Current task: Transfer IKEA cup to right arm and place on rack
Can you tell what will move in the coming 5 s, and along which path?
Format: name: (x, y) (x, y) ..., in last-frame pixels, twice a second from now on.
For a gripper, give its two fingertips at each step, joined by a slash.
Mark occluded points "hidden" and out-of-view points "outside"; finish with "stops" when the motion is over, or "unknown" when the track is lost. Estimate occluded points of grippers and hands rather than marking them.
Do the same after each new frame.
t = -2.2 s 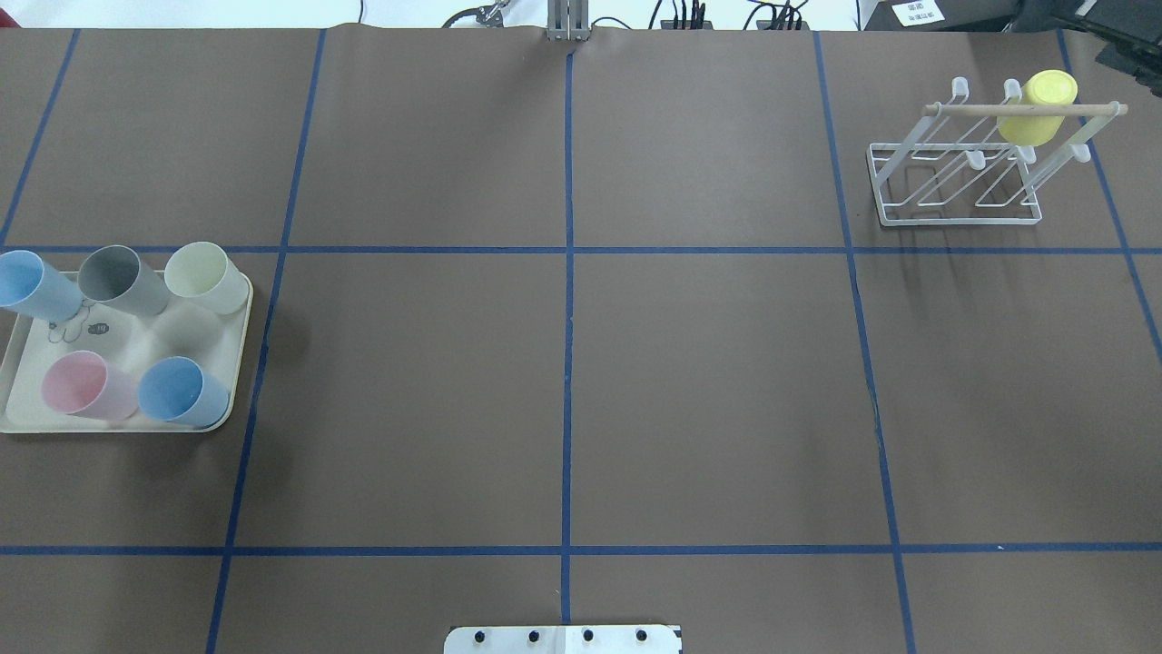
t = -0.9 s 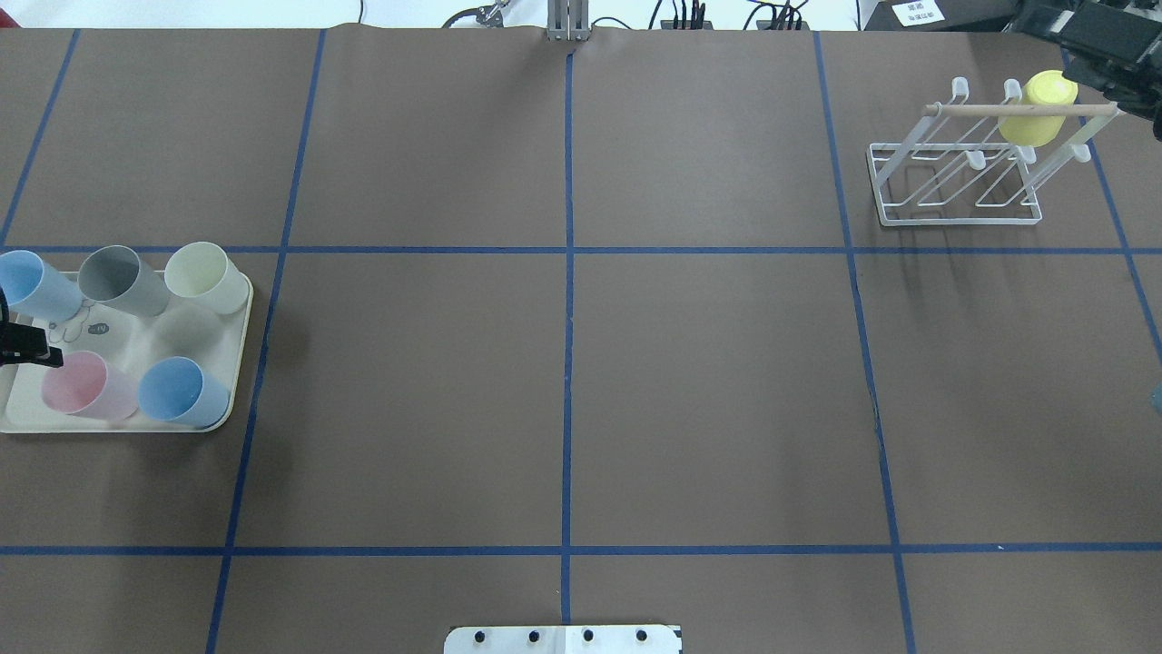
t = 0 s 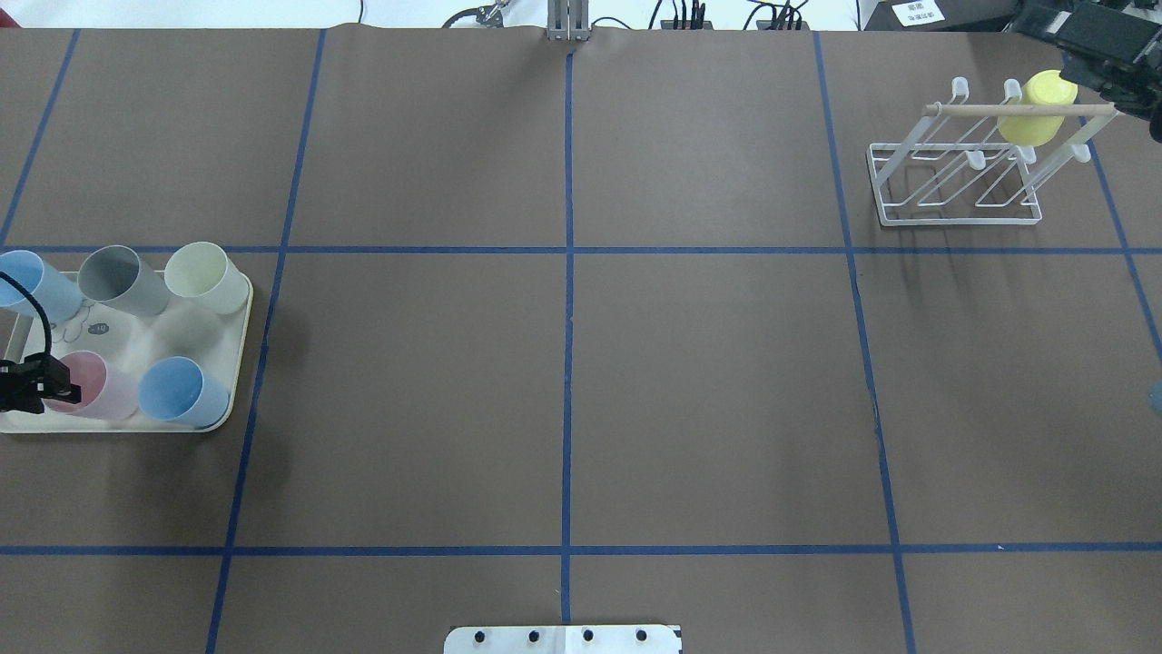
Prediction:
pink cup: (89, 387) (87, 396) hidden hidden (35, 165) (160, 58) (312, 77) (415, 91) (435, 98) (456, 104) (472, 99)
robot's left gripper: (42, 405)/(79, 395) (44, 402)/(46, 401) outside outside outside (137, 86)/(138, 84) (291, 92)/(292, 89) (442, 156)/(443, 154) (478, 182)/(478, 179) (465, 165)/(464, 162) (465, 145)/(465, 142)
robot's right gripper: (1027, 22)/(1065, 63) (1025, 19)/(1063, 61) (1020, 23)/(1058, 64) (1015, 29)/(1053, 70) (997, 39)/(1030, 82) (971, 35)/(991, 86) (941, 23)/(951, 87) (912, 34)/(908, 105) (809, 70)/(807, 144) (688, 111)/(693, 186) (632, 105)/(640, 183)

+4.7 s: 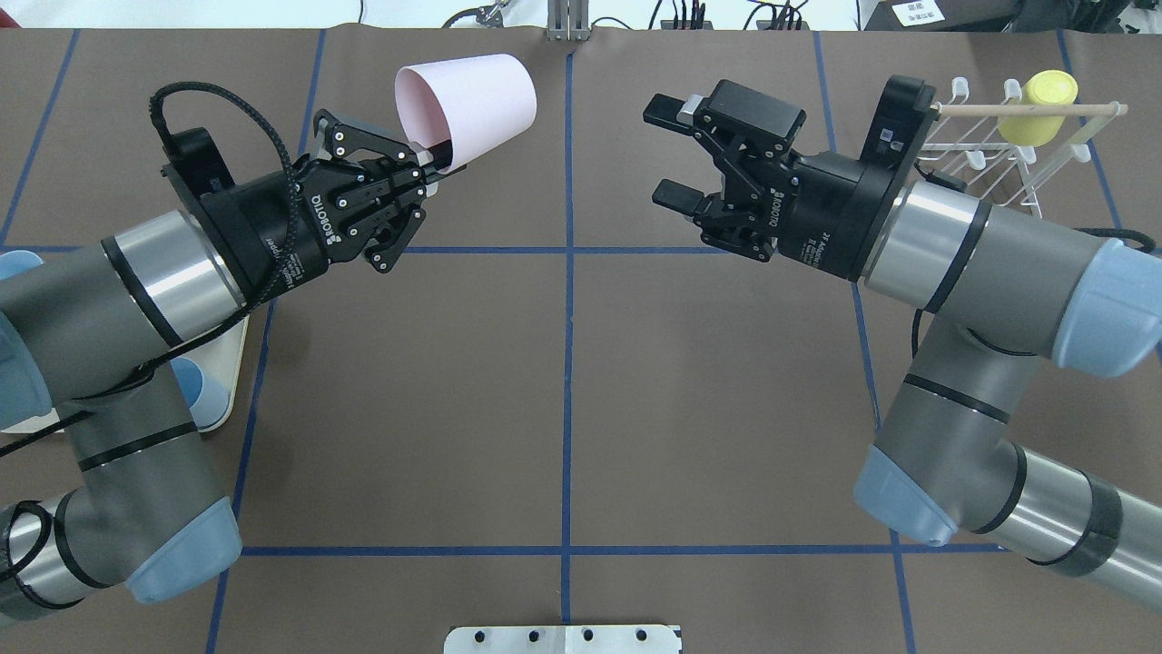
pink cup: (467, 107) (478, 92) (499, 87) (516, 99) (546, 119) (574, 137) (589, 149) (602, 159) (610, 170) (612, 171) (630, 134)
robot's left gripper: (460, 153)/(460, 151) (475, 138)/(474, 135) (497, 128)/(497, 125) (516, 147)/(515, 144) (544, 166)/(544, 164) (571, 183)/(570, 181) (591, 198)/(590, 196) (607, 203)/(607, 201) (610, 207)/(610, 205) (607, 230)/(597, 178) (597, 247)/(579, 163)
robot's right gripper: (651, 112)/(659, 187) (620, 98)/(628, 179) (613, 98)/(622, 179) (613, 98)/(621, 179) (613, 100)/(622, 180) (613, 101)/(622, 180) (613, 103)/(623, 182) (613, 103)/(623, 182) (611, 109)/(621, 178) (608, 114)/(617, 172) (639, 62)/(644, 124)

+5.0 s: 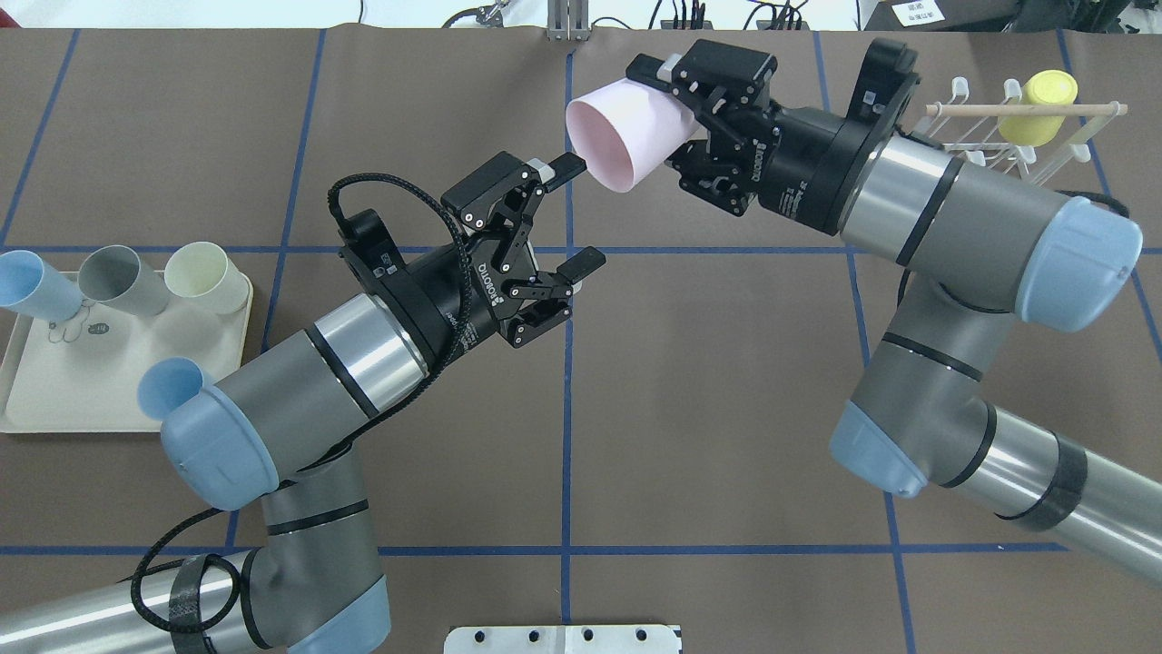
pink cup: (632, 131) (704, 44) hidden hidden hidden hidden hidden hidden hidden (1013, 47) (1009, 54)
robot's left gripper: (597, 246)/(579, 162) (583, 228)/(583, 157) (529, 151)/(565, 85) (413, 72)/(471, 14) (258, 78)/(327, 44) (130, 108)/(205, 91) (77, 132)/(152, 117) stops
robot's right gripper: (645, 54)/(649, 117) outside/(721, 39) outside outside outside outside outside outside outside (997, 23)/(1056, 20) (988, 35)/(1046, 32)

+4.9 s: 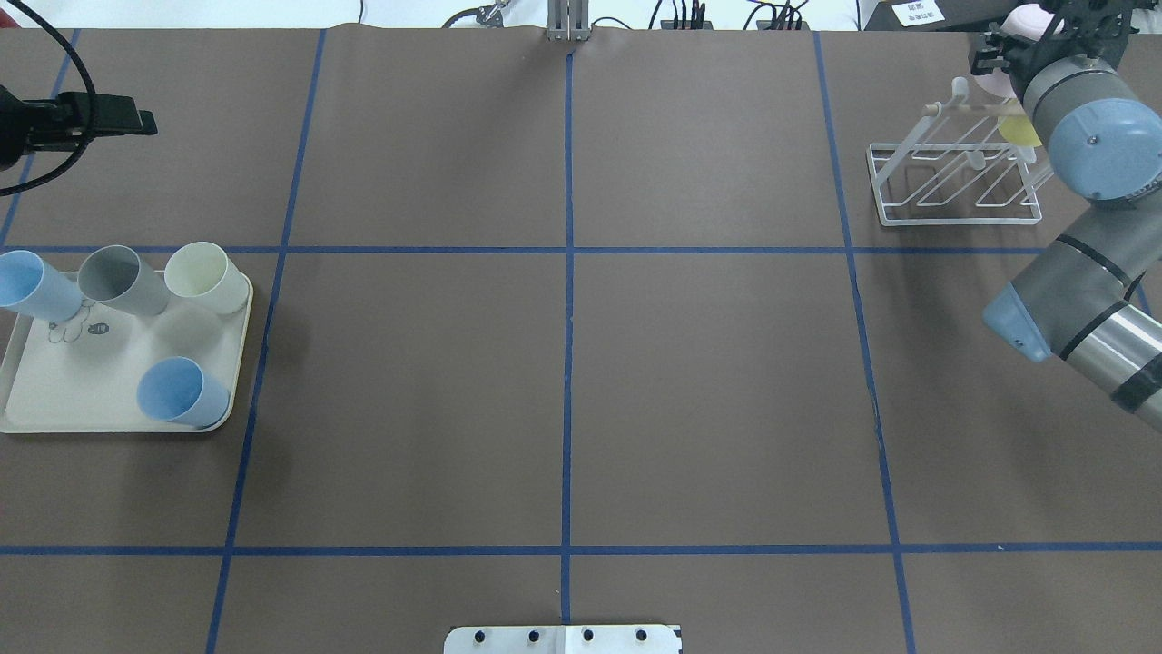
pink cup: (1010, 53) (1007, 60) (1006, 68) (1006, 74) (1001, 79) (1002, 85) (1007, 92) (1009, 94) (996, 105) (988, 113) (988, 113)
robot's right gripper: (991, 32)/(1050, 29) (983, 42)/(1041, 38) (988, 51)/(1046, 48) (989, 56)/(1047, 52) (981, 59)/(1038, 56) (982, 65)/(1039, 62) (991, 74)/(1048, 71) (991, 75)/(1048, 71) (991, 64)/(1070, 59) (1006, 28)/(1089, 20) outside

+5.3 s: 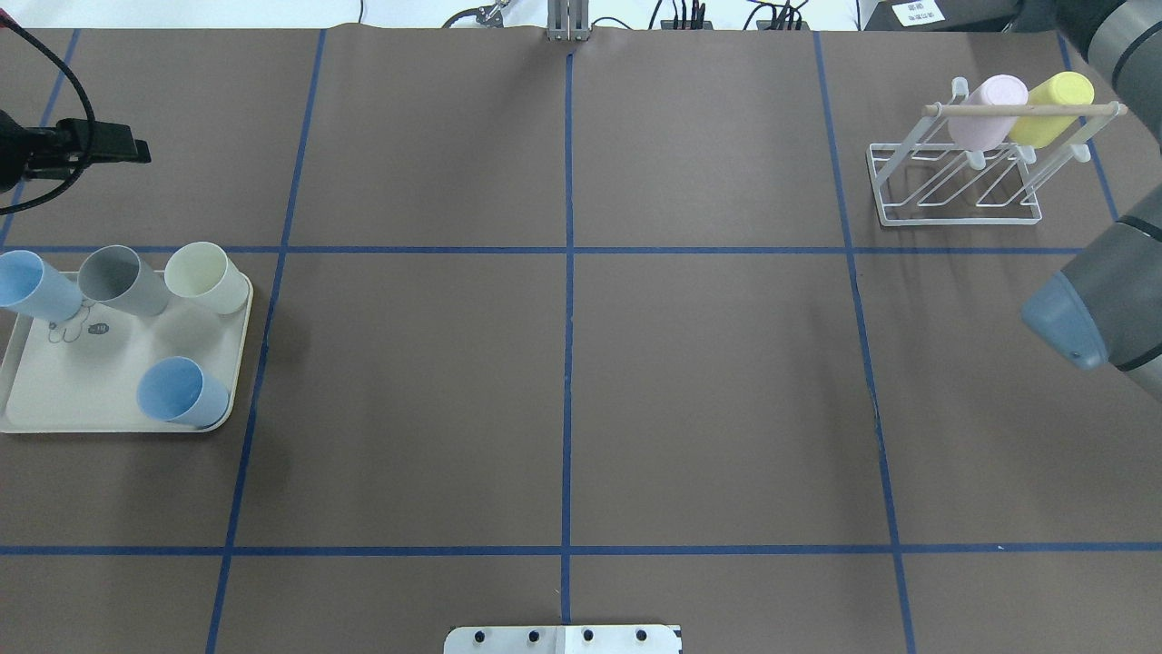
light blue cup: (182, 392) (182, 392) (182, 392) (182, 392) (182, 392) (182, 392) (182, 392) (176, 388) (118, 347) (156, 260) (292, 131)
robot's left gripper: (66, 175)/(140, 161) (10, 263)/(85, 246) (26, 333)/(100, 309) (73, 391)/(146, 367) (86, 404)/(159, 381) (104, 398)/(168, 379) (123, 401)/(170, 387) (150, 401)/(154, 400) (73, 367)/(75, 366) (126, 271)/(127, 270) (265, 156)/(266, 155)
robot's right gripper: outside outside outside/(991, 21) outside/(964, 35) outside/(957, 39) outside/(956, 40) outside/(952, 45) outside/(947, 48) outside/(943, 50) (895, 8)/(921, 62) (892, 3)/(901, 67)

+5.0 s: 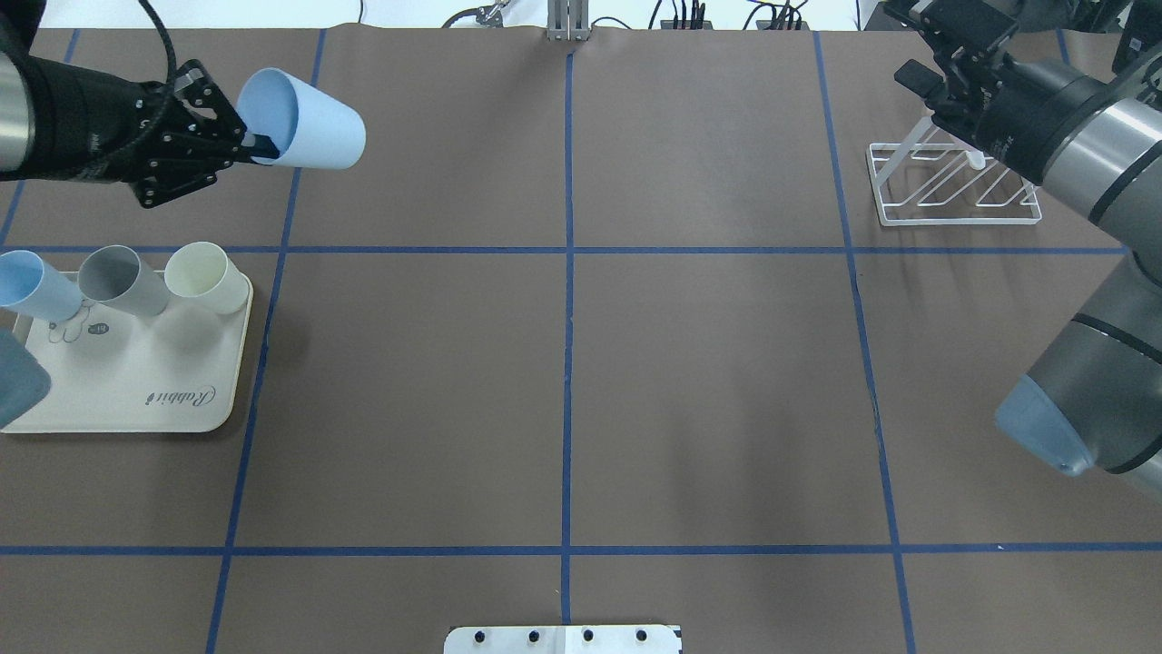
light blue cup: (301, 122) (433, 100) (504, 114) (516, 122) (516, 124) (516, 127) (522, 125) (538, 121) (556, 134) (567, 150) (575, 158)
robot's left gripper: (276, 153)/(277, 151) (417, 140)/(417, 138) (504, 164)/(504, 161) (527, 185)/(527, 183) (511, 173)/(511, 171) (510, 170)/(509, 168) (517, 169)/(516, 167) (538, 163)/(537, 161) (555, 178)/(554, 177) (565, 193)/(564, 191) (570, 195)/(570, 193)
robot's right gripper: (892, 3)/(900, 67) (879, 15)/(873, 89) (850, 25)/(834, 110) (772, 46)/(757, 137) (655, 83)/(651, 169) (603, 94)/(612, 170) (594, 105)/(606, 176) stops

